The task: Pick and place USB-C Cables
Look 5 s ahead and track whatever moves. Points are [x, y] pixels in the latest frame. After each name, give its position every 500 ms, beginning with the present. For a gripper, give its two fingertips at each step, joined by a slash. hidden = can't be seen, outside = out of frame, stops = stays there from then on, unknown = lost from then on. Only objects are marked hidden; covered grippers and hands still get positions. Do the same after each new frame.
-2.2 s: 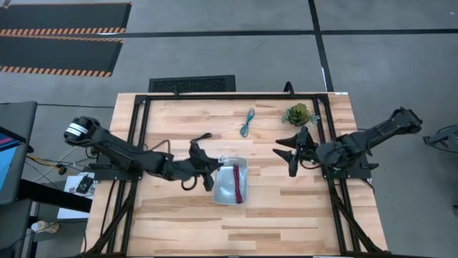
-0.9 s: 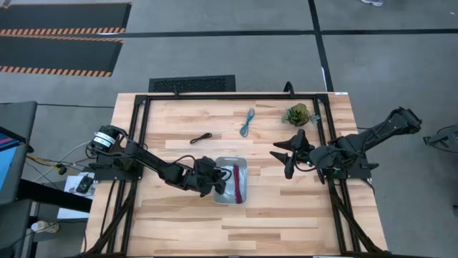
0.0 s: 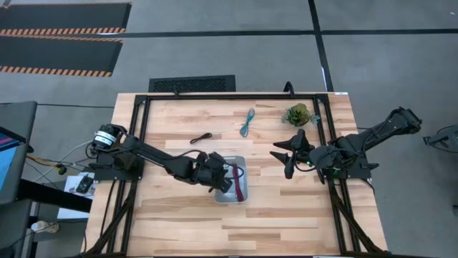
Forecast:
robot's left gripper: [225, 169]/[226, 170] [231, 177]/[230, 179] [227, 184]/[226, 185] [225, 179]/[224, 180] [226, 184]/[225, 184] [227, 186]/[225, 186] [228, 190]/[222, 190] [233, 182]/[225, 183] [233, 180]/[224, 181] [225, 135]/[221, 145] [189, 108]/[192, 116]

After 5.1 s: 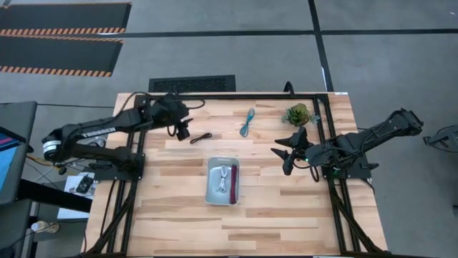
robot's left gripper: [189, 111]/[192, 119] [195, 124]/[198, 131] [197, 130]/[199, 137] [196, 133]/[198, 137] [210, 134]/[211, 135] [211, 125]/[211, 125] [192, 116]/[192, 116] [183, 113]/[186, 118] [179, 117]/[184, 123] stops
robot's right gripper: [271, 148]/[275, 140] [270, 145]/[275, 138] [264, 150]/[269, 142] [260, 150]/[265, 143] [255, 144]/[260, 138] [236, 138]/[241, 131] [211, 137]/[216, 130] [207, 142]/[213, 133] [208, 144]/[214, 135] [213, 144]/[215, 139] [211, 141]/[212, 140]

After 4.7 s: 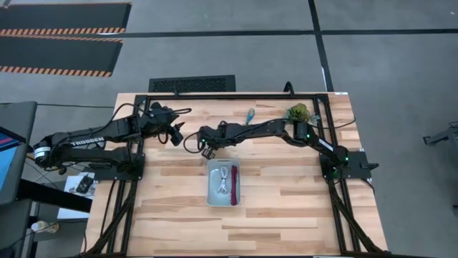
black coiled cable: hidden hidden hidden [227, 109] [235, 129] [233, 150] [231, 150] [229, 149] [227, 149] [225, 151] [223, 152]
robot's left gripper: [179, 116]/[184, 122] [179, 116]/[184, 122] [172, 111]/[177, 117] [169, 109]/[174, 115] [176, 113]/[180, 119] [186, 127]/[188, 135] [197, 134]/[198, 142] [211, 143]/[211, 152] [219, 145]/[219, 159] [221, 143]/[221, 158] [226, 147]/[225, 161]
robot's right gripper: [214, 142]/[215, 141] [206, 138]/[207, 137] [203, 130]/[203, 129] [229, 116]/[230, 115] [247, 137]/[247, 136] [235, 154]/[235, 152] [233, 151]/[233, 149] [230, 152]/[231, 150] [229, 154]/[229, 152] [228, 157]/[228, 155] [225, 158]/[225, 156]

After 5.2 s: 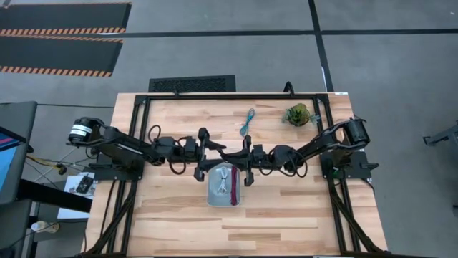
black coiled cable: [223, 153] [222, 153] [223, 152] [209, 145] [194, 138] [193, 136] [206, 150] [217, 170] [219, 175] [220, 180] [217, 182]
robot's left gripper: [226, 148]/[226, 160] [226, 153]/[226, 154] [225, 151]/[225, 151] [212, 143]/[212, 144] [196, 136]/[196, 137] [191, 132]/[192, 133] [210, 149]/[210, 150] [217, 177]/[218, 177] [218, 175]/[218, 175] [221, 177]/[221, 178] [219, 181]/[219, 181]
robot's right gripper: [224, 158]/[224, 157] [224, 158]/[224, 156] [224, 158]/[224, 150] [232, 154]/[233, 145] [251, 141]/[253, 132] [258, 130]/[263, 123] [260, 129]/[264, 123] [261, 133]/[265, 126] stops

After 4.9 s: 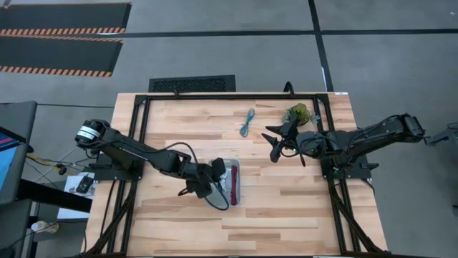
robot's left gripper: [219, 180]/[219, 180] [215, 181]/[215, 181] [215, 182]/[215, 182] [215, 184]/[214, 184] [218, 185]/[214, 184] [231, 178]/[224, 179] [219, 168]/[213, 176] [200, 133]/[200, 143] [187, 128]/[191, 136] stops
robot's right gripper: [261, 134]/[266, 127] [262, 134]/[267, 128] [262, 134]/[267, 128] [262, 134]/[266, 128] [262, 135]/[266, 128] [261, 136]/[266, 129] [262, 127]/[267, 123] [254, 116]/[260, 114] [247, 118]/[254, 116] [244, 124]/[251, 123] [247, 127]/[251, 126]

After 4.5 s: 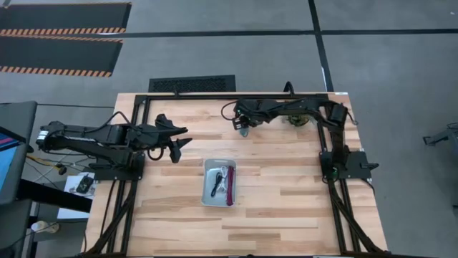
teal coiled cable: [247, 123] [248, 124] [250, 125] [252, 117] [269, 110] [266, 127] [243, 136] [219, 143] [213, 145] [213, 149] [213, 150]
robot's left gripper: [188, 131]/[192, 138] [189, 130]/[192, 138] [189, 130]/[192, 138] [189, 130]/[192, 138] [190, 129]/[193, 137] [191, 129]/[194, 137] [196, 134]/[198, 142] [203, 139]/[204, 148] [210, 139]/[211, 153] [213, 138]/[214, 151] [213, 141]/[214, 149]
robot's right gripper: [244, 124]/[251, 123] [247, 127]/[251, 126] [250, 129]/[251, 129] [248, 118]/[248, 118] [268, 112]/[268, 112] [268, 130]/[268, 130] [238, 141]/[238, 140] [218, 146]/[218, 146] [213, 149]/[213, 149] [212, 152]/[212, 152] [212, 153]/[212, 153]

